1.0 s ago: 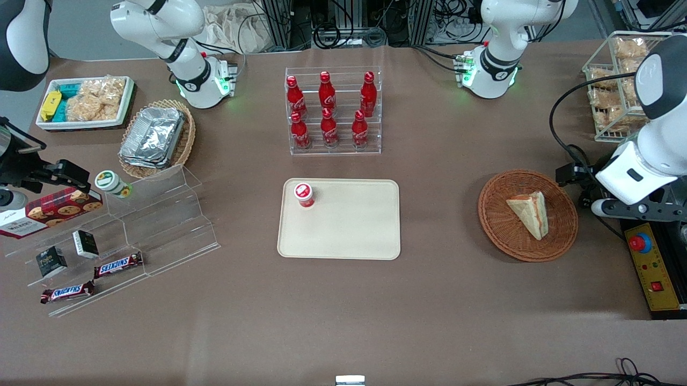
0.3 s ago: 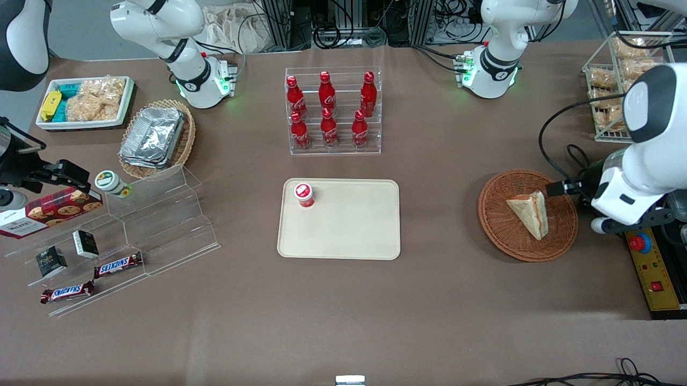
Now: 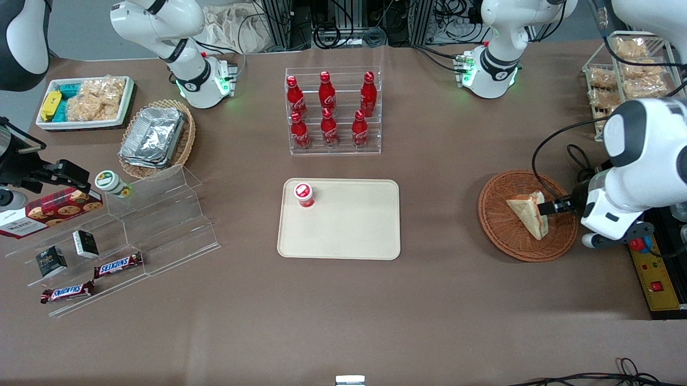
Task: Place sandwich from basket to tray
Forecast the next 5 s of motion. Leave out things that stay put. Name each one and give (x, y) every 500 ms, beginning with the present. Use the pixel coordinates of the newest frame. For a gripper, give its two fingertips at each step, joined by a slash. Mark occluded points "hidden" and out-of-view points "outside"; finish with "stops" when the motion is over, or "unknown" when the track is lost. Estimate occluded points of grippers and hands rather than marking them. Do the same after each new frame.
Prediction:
triangular sandwich: (529, 213) (529, 213) (529, 213) (529, 213) (526, 214) (497, 215) (468, 217) (430, 219) (393, 222) (379, 225) (379, 225)
gripper: (542, 214)/(576, 205) (527, 221)/(555, 210) (525, 218)/(551, 207) (525, 217)/(539, 211) (534, 215)/(541, 212) (534, 211)/(540, 210) (459, 197)/(465, 198) (405, 206)/(411, 207) (378, 216)/(383, 216) (377, 220)/(382, 221) (367, 225)/(390, 226)

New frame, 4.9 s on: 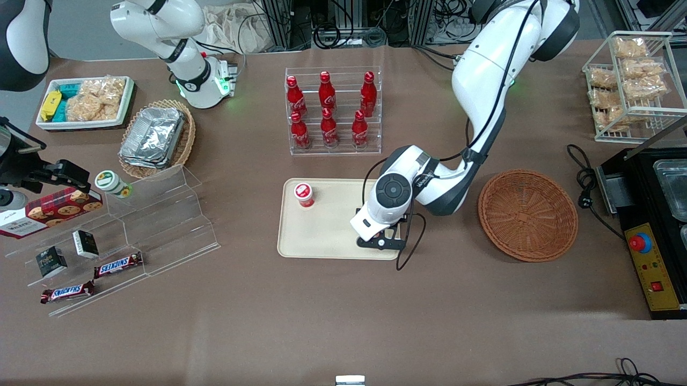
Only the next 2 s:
gripper: (369, 224)/(387, 225) (387, 215)/(419, 216) (445, 185)/(480, 189) (497, 170)/(535, 172) unknown

